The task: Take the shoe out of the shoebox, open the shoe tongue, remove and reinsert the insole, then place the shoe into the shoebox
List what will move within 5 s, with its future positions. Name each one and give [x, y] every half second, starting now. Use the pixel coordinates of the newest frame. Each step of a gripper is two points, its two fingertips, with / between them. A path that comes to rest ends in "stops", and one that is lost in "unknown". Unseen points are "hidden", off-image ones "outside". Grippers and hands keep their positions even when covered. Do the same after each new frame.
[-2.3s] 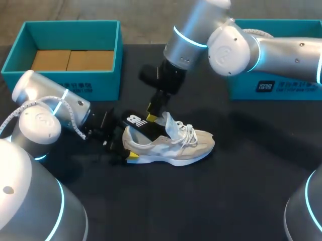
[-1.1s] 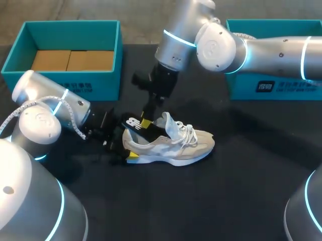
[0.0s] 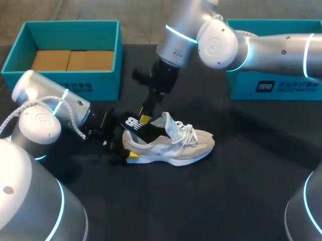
black insole with white logo: [158, 135] [158, 135] [158, 135] [158, 135] [158, 134] [157, 131] [155, 125] [149, 110] [144, 88] [141, 68] [142, 63]
robot's right gripper: [143, 123]/[142, 118] [148, 125]/[148, 120] [147, 128]/[146, 124] [144, 130]/[143, 126] [143, 127]/[143, 126] [146, 121]/[146, 121] [145, 111]/[145, 110] [142, 92]/[142, 92] [134, 67]/[134, 66] [135, 57]/[135, 57] [135, 58]/[135, 57]

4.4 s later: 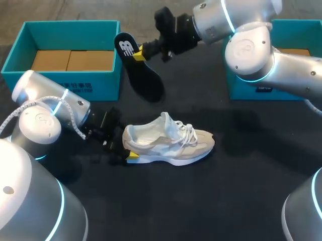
black insole with white logo: [140, 69] [142, 64] [144, 59] [146, 50] [154, 31] [169, 19] [179, 17] [189, 17] [201, 21] [213, 35] [217, 51]
robot's right gripper: [135, 57]/[135, 56] [135, 58]/[135, 57] [135, 54]/[135, 54] [140, 30]/[140, 29] [149, 4]/[150, 4] outside outside outside outside [212, 5]/[212, 5] [212, 20]/[212, 21]

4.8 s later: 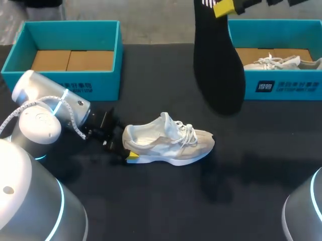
black insole with white logo: [217, 46] [217, 57] [217, 68] stops
robot's left gripper: [141, 139]/[138, 156] [141, 139]/[138, 156] [141, 139]/[138, 156] [141, 139]/[138, 156] [141, 139]/[138, 156] [141, 138]/[137, 156] [136, 138]/[133, 157] [131, 134]/[127, 155] [125, 130]/[120, 150] [125, 124]/[122, 145] [125, 123]/[122, 145]
robot's right gripper: [215, 13]/[215, 13] [208, 28]/[208, 28] [215, 34]/[215, 35] [217, 35]/[218, 35] stops

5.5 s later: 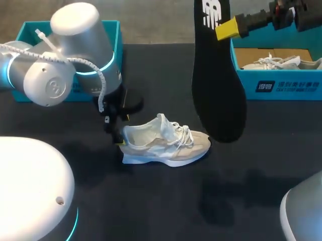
beige and white sneaker: [164, 144] [164, 144] [164, 144] [164, 144] [163, 143] [163, 142] [163, 142] [163, 142] [161, 141] [156, 141] [156, 138]
robot's left gripper: [125, 121]/[122, 143] [130, 118]/[127, 140] [138, 112]/[135, 134] [150, 112]/[149, 132] [157, 115]/[155, 133] [161, 121]/[160, 132] [161, 127]/[161, 128] [161, 127]/[161, 128] [161, 127]/[161, 128] [154, 128]/[153, 128] [154, 127]/[153, 127]

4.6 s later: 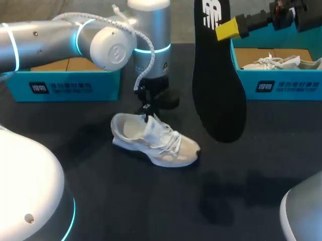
beige and white sneaker: [155, 141] [157, 138] [158, 135] [162, 134] [167, 136] stops
black insole with white logo: [218, 68] [218, 68] [218, 68] [218, 68] [218, 68] [218, 68] [218, 68] [218, 68] [218, 68] [223, 60] [229, 53]
robot's left gripper: [153, 128]/[152, 128] [155, 127]/[154, 127] [163, 125]/[162, 125] [170, 124]/[169, 124] [175, 128]/[174, 128] [186, 130]/[176, 126] [198, 115]/[173, 111] [198, 95]/[170, 95] [197, 94]/[169, 97] [199, 90]/[172, 95] [198, 73]/[171, 85]
robot's right gripper: [217, 36]/[218, 36] [217, 36]/[218, 36] [217, 36]/[218, 36] [217, 36]/[218, 36] [217, 36]/[218, 36] [217, 36]/[218, 36] [217, 36]/[218, 36] [217, 36]/[218, 36] [217, 36]/[218, 36] [217, 35]/[218, 35] [227, 20]/[227, 20]

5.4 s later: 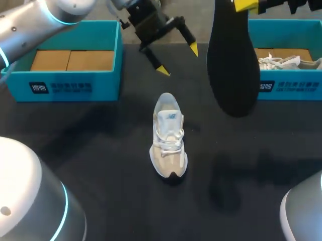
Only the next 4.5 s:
black insole with white logo: [233, 46] [236, 40] [238, 34] [239, 29] [234, 26] [228, 24] [221, 28] [211, 28] [203, 30] [198, 36]
robot's left gripper: [196, 54]/[171, 72] [189, 35]/[169, 59] [183, 29]/[169, 56] [179, 27]/[169, 56] [175, 19]/[169, 48] [179, 23]/[175, 51] [180, 22]/[178, 49] [182, 18]/[182, 46] [190, 19]/[190, 46] [190, 18]/[190, 44]
robot's right gripper: [236, 6]/[236, 6] outside outside outside outside outside [224, 2]/[224, 3] [217, 5]/[217, 6] [202, 4]/[202, 5] [202, 12]/[203, 12]

